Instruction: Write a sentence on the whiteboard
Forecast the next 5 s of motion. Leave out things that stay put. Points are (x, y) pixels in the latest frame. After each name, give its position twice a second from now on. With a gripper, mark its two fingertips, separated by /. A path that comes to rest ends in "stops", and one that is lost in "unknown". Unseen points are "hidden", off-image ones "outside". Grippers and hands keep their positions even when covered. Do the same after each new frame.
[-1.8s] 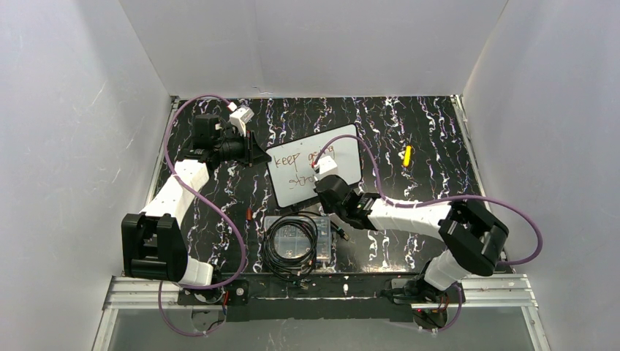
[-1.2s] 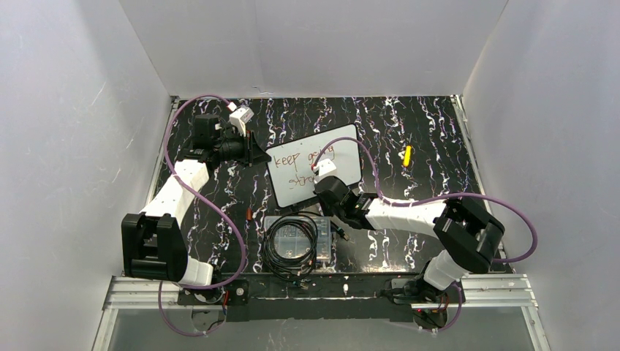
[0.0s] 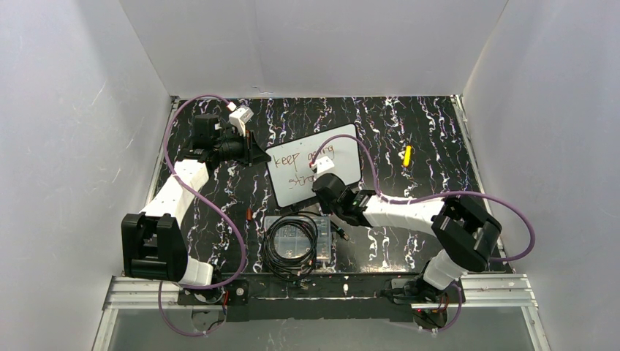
robot's right gripper: (322, 199)/(325, 197) (324, 198)/(327, 197) (326, 202)/(329, 201) (330, 199)/(333, 197) (331, 197)/(334, 196) (329, 197)/(332, 196) (331, 201)/(334, 200) (331, 196)/(334, 195) (332, 201)/(335, 199) (332, 208)/(335, 206) (334, 196)/(337, 195)

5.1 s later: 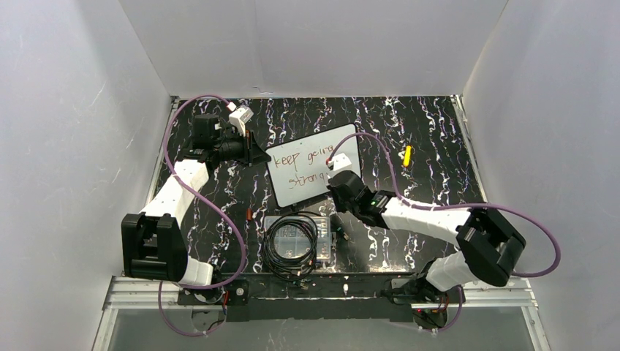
robot's left gripper: (269, 158)/(270, 158) (269, 158)/(270, 158) (269, 158)/(270, 158) (269, 158)/(270, 158) (269, 158)/(270, 158) (269, 158)/(270, 158) (269, 158)/(270, 158) (269, 158)/(270, 158) (269, 158)/(270, 158) (262, 155)/(270, 157) (246, 159)/(263, 164)
robot's right gripper: (335, 197)/(338, 195) (338, 203)/(341, 201) (338, 203)/(341, 202) (337, 201)/(340, 199) (336, 206)/(339, 205) (333, 204)/(337, 203) (334, 206)/(337, 204) (333, 210)/(336, 208) (332, 208)/(335, 206) (340, 194)/(344, 192) (343, 198)/(346, 196)

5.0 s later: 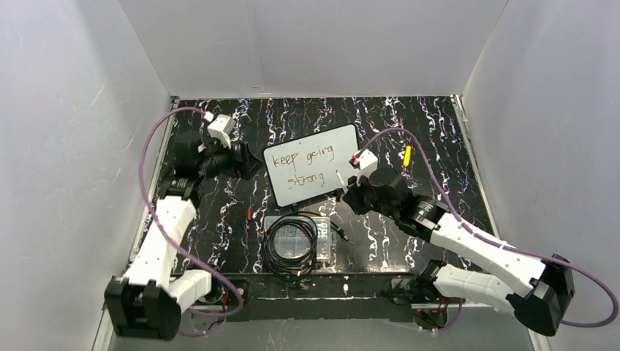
white marker pen: (344, 185) (329, 190) (324, 189) (321, 194) (318, 197) (318, 193) (326, 183) (337, 181) (342, 182) stops
robot's left gripper: (246, 158)/(264, 163) (277, 183)/(289, 189) (313, 196)/(325, 198) (319, 189)/(325, 189) (318, 185)/(318, 184) (313, 183)/(313, 183) (295, 194)/(310, 192) (249, 201)/(261, 196) (248, 222)/(257, 219) (245, 222)/(254, 219) (238, 223)/(246, 220)
robot's right gripper: (343, 197)/(346, 195) (327, 203)/(330, 202) (322, 201)/(324, 199) (319, 206)/(321, 204) (315, 208)/(319, 204) (315, 211)/(320, 208) (330, 202)/(332, 201) (341, 200)/(343, 199) (344, 201)/(345, 201) stops

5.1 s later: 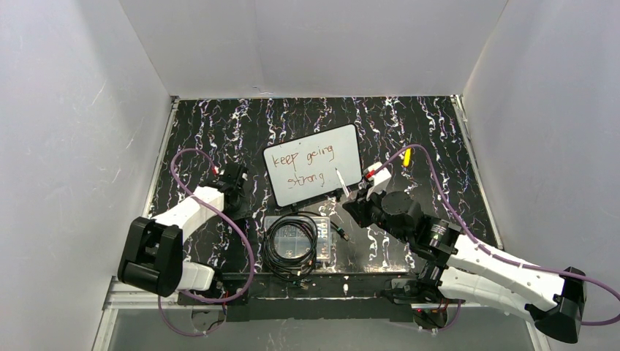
white marker pen: (343, 184) (345, 184) (344, 184) (344, 185) (344, 185) (345, 184) (346, 186) (347, 186) (348, 186) (342, 191) (323, 209)
red marker cap: hidden hidden (243, 211) (241, 212) hidden hidden hidden hidden hidden (249, 199) (267, 197)
robot's left gripper: (236, 222)/(244, 219) (237, 214)/(243, 211) (238, 210)/(246, 206) (235, 217)/(244, 213) (232, 221)/(241, 216) (230, 210)/(239, 205) (230, 201)/(238, 197) (235, 201)/(243, 196) (241, 199)/(246, 197) (244, 206)/(244, 205) (264, 188)/(264, 188)
robot's right gripper: (345, 204)/(347, 203) (346, 204)/(347, 203) (346, 205)/(348, 204) (346, 205)/(348, 204) (346, 205)/(348, 204) (347, 204)/(349, 203) (350, 205)/(352, 204) (350, 205)/(352, 205) (351, 205)/(352, 204) (348, 209)/(349, 208) (326, 225)/(327, 224)

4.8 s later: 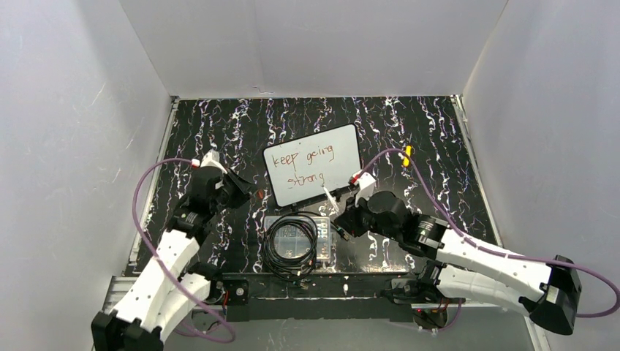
white marker pen: (331, 202) (304, 225) (298, 225) (298, 223) (298, 222) (297, 221) (295, 219) (293, 218) (292, 217) (291, 216) (294, 195)
red marker cap: (261, 195) (280, 201) (284, 203) (286, 203) (286, 203) (287, 204) (287, 202) (286, 203) (285, 205) (283, 204) (287, 180)
robot's left gripper: (257, 187)/(258, 187) (278, 193)/(278, 192) (282, 195)/(283, 194) (283, 195)/(284, 195) (284, 196)/(284, 196) (284, 197)/(284, 196) (285, 196)/(285, 196) (285, 199)/(285, 198) (283, 199)/(283, 199) (282, 200)/(282, 200) (284, 198)/(287, 196)
robot's right gripper: (336, 220)/(337, 219) (309, 242)/(310, 241) (303, 243)/(304, 242) (303, 242)/(304, 241) (302, 242)/(304, 241) (301, 240)/(302, 239) (300, 236)/(301, 235) (297, 232)/(298, 231) (295, 231)/(296, 230) (295, 229)/(297, 228) (293, 219)/(295, 218)

